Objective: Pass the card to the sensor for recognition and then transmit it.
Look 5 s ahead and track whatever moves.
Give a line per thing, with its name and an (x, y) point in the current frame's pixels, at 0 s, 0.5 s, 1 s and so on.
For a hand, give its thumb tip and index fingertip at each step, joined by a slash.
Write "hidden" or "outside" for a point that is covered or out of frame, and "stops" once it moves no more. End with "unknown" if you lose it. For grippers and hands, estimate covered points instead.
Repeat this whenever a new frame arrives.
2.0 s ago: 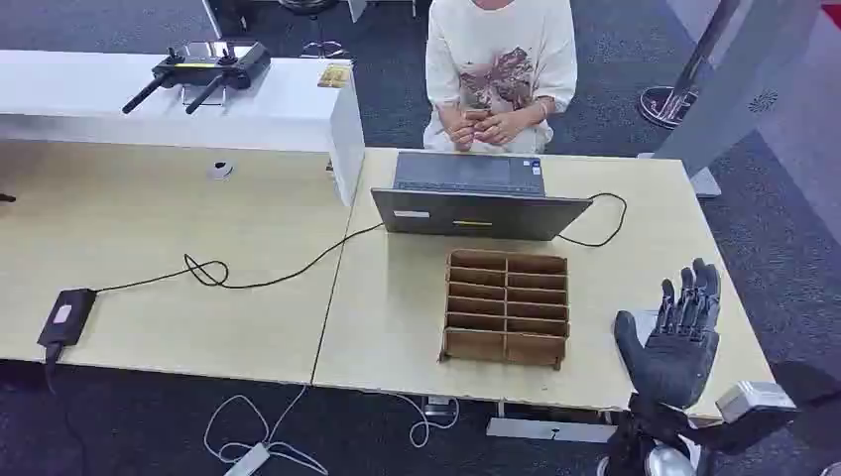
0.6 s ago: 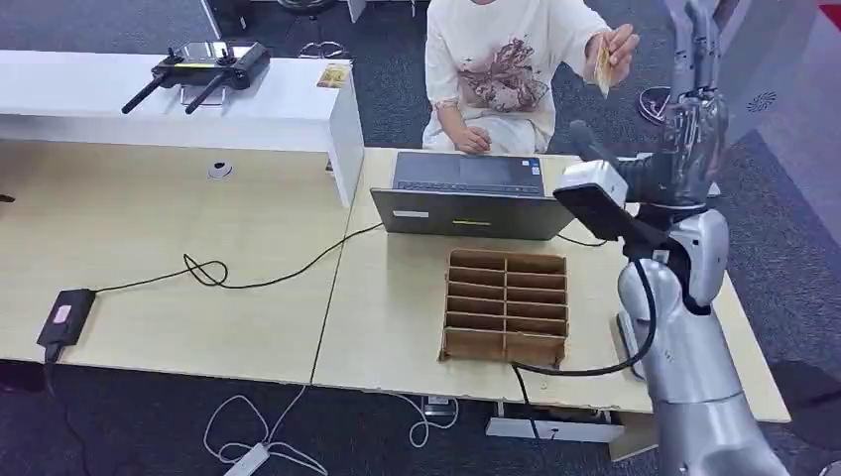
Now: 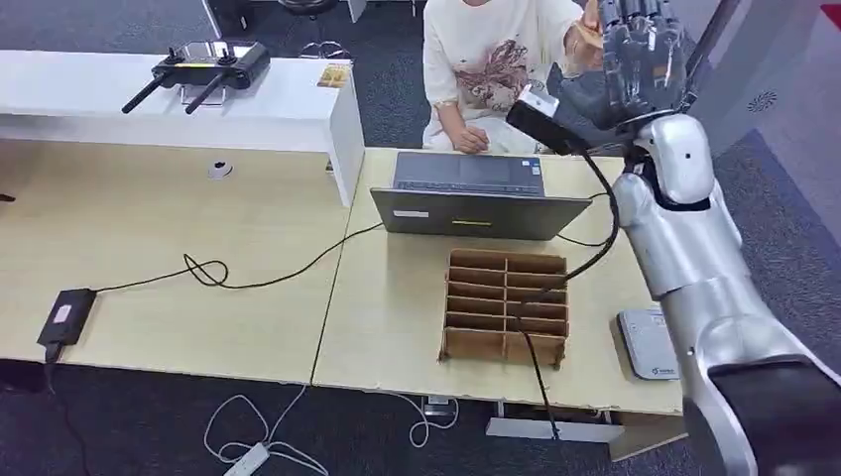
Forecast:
yellow printed card: (573, 53) (555, 83) (553, 77) (550, 69) (547, 59) (562, 52) (606, 54) (757, 159) (816, 253) (761, 296) (704, 314)
robot hand: (565, 82)/(606, 0) (558, 92)/(566, 14) (557, 84)/(560, 45) (558, 74)/(560, 50) (560, 62)/(561, 41) (583, 52)/(588, 34) (637, 52)/(649, 36) (783, 154)/(798, 137) outside (792, 288)/(793, 271) (725, 302)/(726, 286)
human hand on the right: (574, 30)/(587, 39) (547, 66)/(561, 71) (548, 68)/(562, 72) (552, 78)/(566, 82) (559, 92)/(571, 97) (570, 121)/(581, 125) (585, 164)/(595, 164) stops

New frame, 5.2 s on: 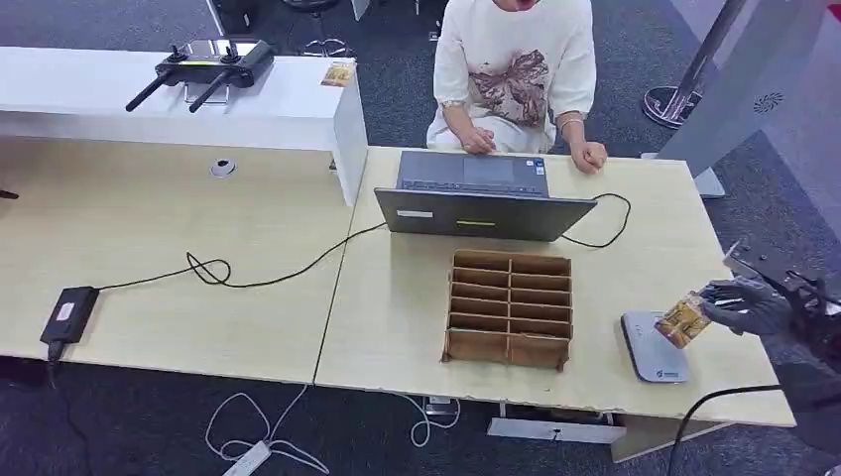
yellow printed card: (685, 320) (656, 321) (655, 325) (654, 328) (656, 331) (658, 333) (664, 317) (675, 292) (677, 234) (679, 177) (661, 111)
robot hand: (703, 306)/(703, 291) (670, 309)/(670, 295) (670, 313)/(669, 300) (668, 315)/(667, 303) (668, 318)/(668, 306) (668, 321)/(670, 309) (677, 306)/(678, 293) (694, 280)/(694, 266) (700, 224)/(703, 208) (707, 167)/(711, 151) (689, 104)/(694, 86)

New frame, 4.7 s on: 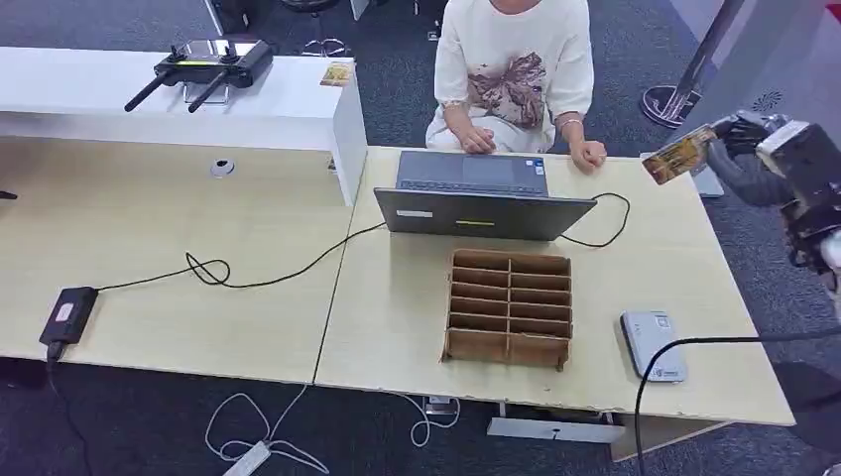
yellow printed card: (679, 154) (649, 83) (582, 66) (562, 82) (571, 89) hidden hidden (606, 160) (601, 161) (592, 162) (585, 163)
robot hand: (710, 145)/(715, 128) (675, 78)/(681, 58) (594, 62)/(591, 41) (576, 82)/(569, 51) (581, 92)/(579, 64) (582, 98)/(583, 57) (581, 103)/(586, 45) (588, 107)/(600, 34) (594, 106)/(609, 21) (613, 117)/(633, 24) (641, 131)/(664, 46)
human hand on the left: (493, 131)/(494, 145) (491, 131)/(493, 145) (493, 131)/(494, 145) (493, 133)/(494, 145) (492, 133)/(493, 145) (491, 133)/(493, 145) (491, 133)/(493, 145) (492, 133)/(494, 145) (505, 124)/(508, 134) (536, 141)/(544, 148) (541, 151)/(549, 159)
human hand on the right: (586, 163)/(597, 164) (585, 163)/(595, 164) (586, 163)/(597, 164) (577, 121)/(590, 124) (567, 92)/(580, 93) (572, 105)/(586, 107) (580, 128)/(595, 132) (589, 152)/(599, 161) (587, 159)/(594, 169) (580, 158)/(584, 170) (575, 158)/(579, 171)

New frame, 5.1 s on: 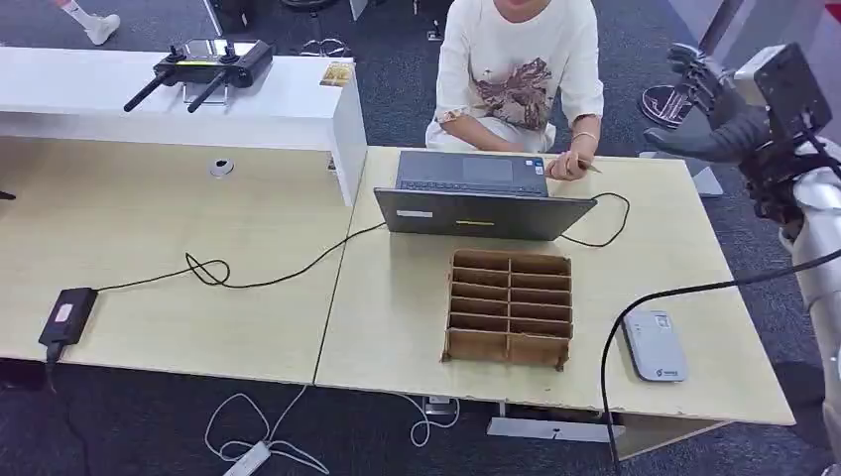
robot hand: (647, 134)/(670, 51) (679, 148)/(694, 71) (713, 167)/(725, 93) (735, 197)/(751, 118) (745, 224)/(769, 135) (744, 269)/(773, 179) (715, 318)/(747, 236) (664, 338)/(713, 261) (603, 351)/(675, 267) (578, 348)/(636, 262) (592, 342)/(626, 260)

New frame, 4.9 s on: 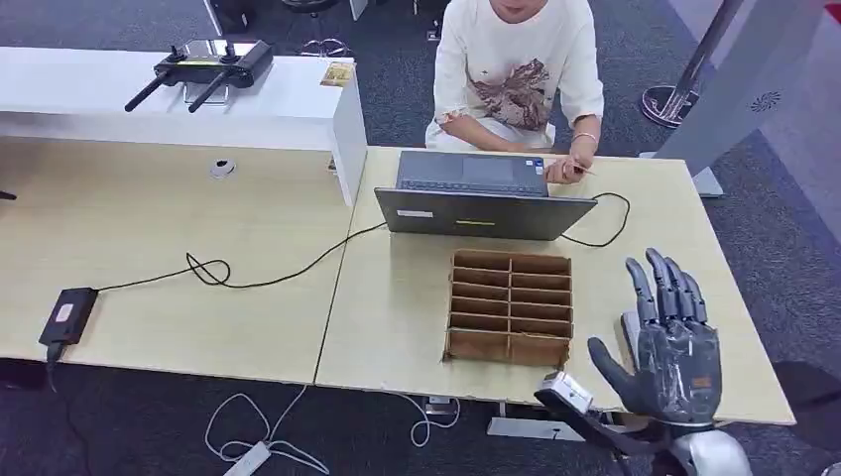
robot hand: (593, 342)/(629, 260) (589, 344)/(611, 262) (579, 353)/(590, 272) (565, 355)/(571, 275) (558, 358)/(562, 279) (554, 361)/(556, 284) (549, 363)/(550, 287) (548, 363)/(548, 289) (556, 360)/(557, 288) stops

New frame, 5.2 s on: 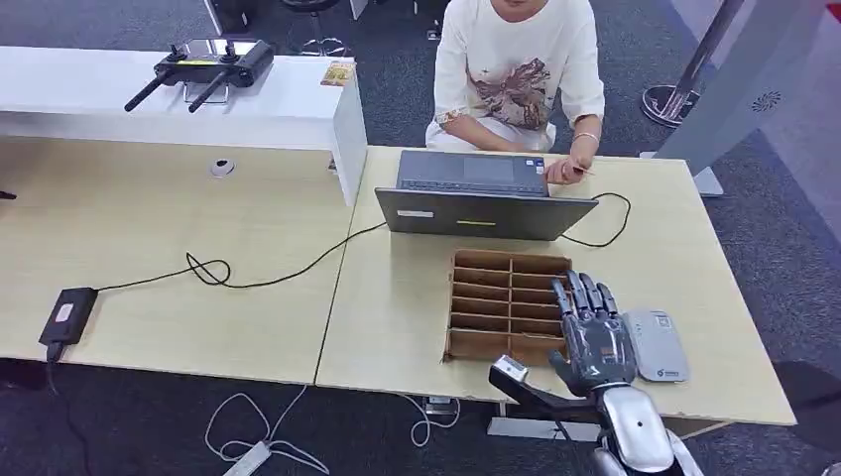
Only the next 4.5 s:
robot hand: (553, 354)/(556, 281) (549, 352)/(551, 285) (545, 354)/(544, 291) (548, 349)/(547, 302) (550, 345)/(550, 308) (550, 343)/(551, 311) (549, 342)/(551, 313) (549, 342)/(552, 321) stops

